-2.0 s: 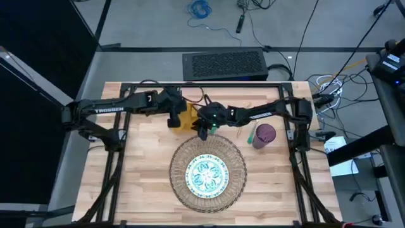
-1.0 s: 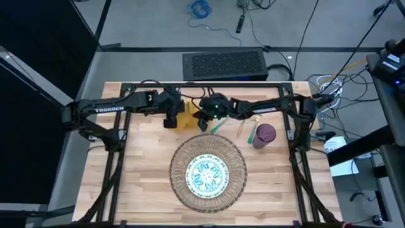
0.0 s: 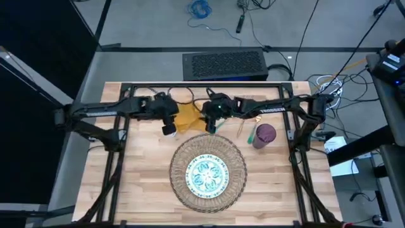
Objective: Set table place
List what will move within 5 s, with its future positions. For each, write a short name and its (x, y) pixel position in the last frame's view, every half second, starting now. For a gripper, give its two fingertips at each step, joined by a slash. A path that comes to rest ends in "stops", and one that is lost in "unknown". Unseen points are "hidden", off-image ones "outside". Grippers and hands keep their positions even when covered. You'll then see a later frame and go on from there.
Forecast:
yellow cloth napkin: (189, 117) (188, 117) (188, 117) (189, 116) (195, 112) stops
left gripper: (178, 113)/(177, 103) (172, 102)/(170, 96) (170, 96)/(168, 90) stops
right gripper: (201, 119)/(201, 110) (197, 117)/(198, 108) (190, 117)/(192, 108) (196, 116)/(197, 113) (203, 110)/(204, 108) (208, 105)/(210, 103) (209, 102)/(212, 100) (209, 102)/(213, 99) (210, 105)/(213, 103) (211, 108)/(213, 106) (205, 118)/(206, 116)

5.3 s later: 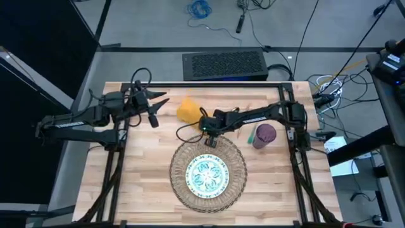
left gripper: (170, 98)/(167, 92) (170, 99)/(167, 93) (174, 102)/(171, 96) (184, 107)/(182, 101) (185, 108)/(183, 101) (175, 106)/(177, 98) (173, 104)/(176, 97) (180, 108)/(184, 102) (181, 108)/(184, 103) stops
right gripper: (200, 125)/(201, 123) (202, 127)/(203, 120) (209, 122)/(210, 113) (224, 111)/(224, 102) (235, 108)/(236, 99) (238, 107)/(239, 98) stops

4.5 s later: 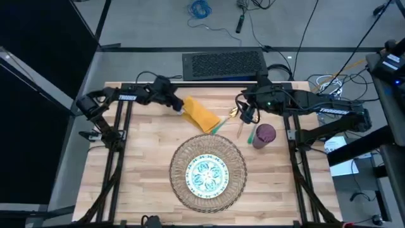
left gripper: (182, 109)/(184, 106) (182, 108)/(184, 106) (177, 109)/(178, 107) stops
right gripper: (240, 106)/(241, 96) (240, 106)/(241, 96) (239, 106)/(240, 97) (216, 115)/(221, 106) (209, 120)/(213, 111) (203, 125)/(207, 116) (201, 126)/(205, 119) (202, 125)/(204, 122) (206, 126)/(208, 124) (208, 126)/(209, 124) (207, 121)/(209, 118)

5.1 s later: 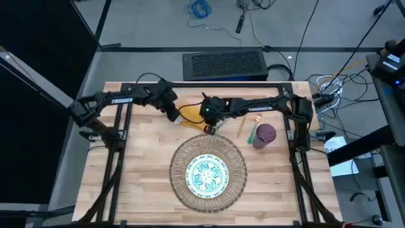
yellow cloth napkin: (196, 117) (197, 119) (199, 120) (199, 120) (199, 120) (199, 120) (200, 125) (196, 118) (191, 117) stops
left gripper: (175, 110)/(176, 108) (178, 114)/(179, 112) (178, 115)/(179, 113) (178, 114)/(180, 111) (179, 114)/(181, 110) (186, 118)/(188, 114) (188, 123)/(190, 120) (184, 118)/(186, 115) (176, 115)/(179, 112) (172, 113)/(175, 109) (171, 112)/(175, 109)
right gripper: (206, 120)/(208, 118) (206, 117)/(208, 115) (205, 119)/(207, 117) (204, 118)/(208, 115) (204, 117)/(208, 114) (205, 113)/(211, 111) (211, 111)/(218, 109) (213, 113)/(219, 110) (206, 117)/(211, 112) (202, 120)/(206, 113) (201, 120)/(204, 115)

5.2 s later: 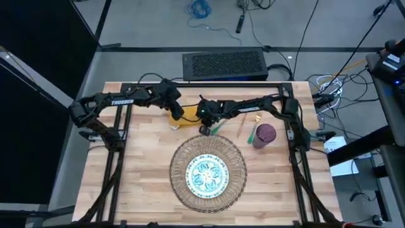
left gripper: (171, 112)/(175, 109) (172, 112)/(175, 109) (172, 113)/(176, 108) (175, 115)/(178, 109) (179, 118)/(181, 111) (182, 119)/(183, 111) (186, 117)/(186, 110) (188, 116)/(188, 110) (187, 116)/(187, 111) (184, 115)/(184, 112) (178, 115)/(178, 112)
right gripper: (202, 119)/(204, 116) (200, 116)/(202, 113) (197, 113)/(199, 111) (197, 111)/(199, 109) (198, 111)/(200, 109) (199, 111)/(201, 109) (199, 111)/(201, 109) (198, 111)/(200, 109) (194, 114)/(196, 111) stops

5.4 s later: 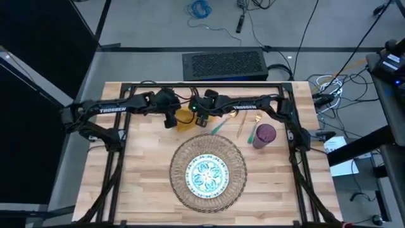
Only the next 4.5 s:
left gripper: (173, 115)/(173, 112) (172, 115)/(173, 112) (172, 108)/(172, 105) (173, 108)/(173, 106) (178, 117)/(178, 114) (181, 120)/(181, 118) (177, 122)/(178, 119) stops
right gripper: (192, 113)/(194, 110) (194, 111)/(196, 108) (190, 102)/(192, 99) (194, 98)/(196, 96) (199, 102)/(201, 100) (203, 105)/(205, 103) (206, 106)/(208, 104) (199, 108)/(204, 104) (195, 111)/(200, 106) (196, 110)/(201, 106)

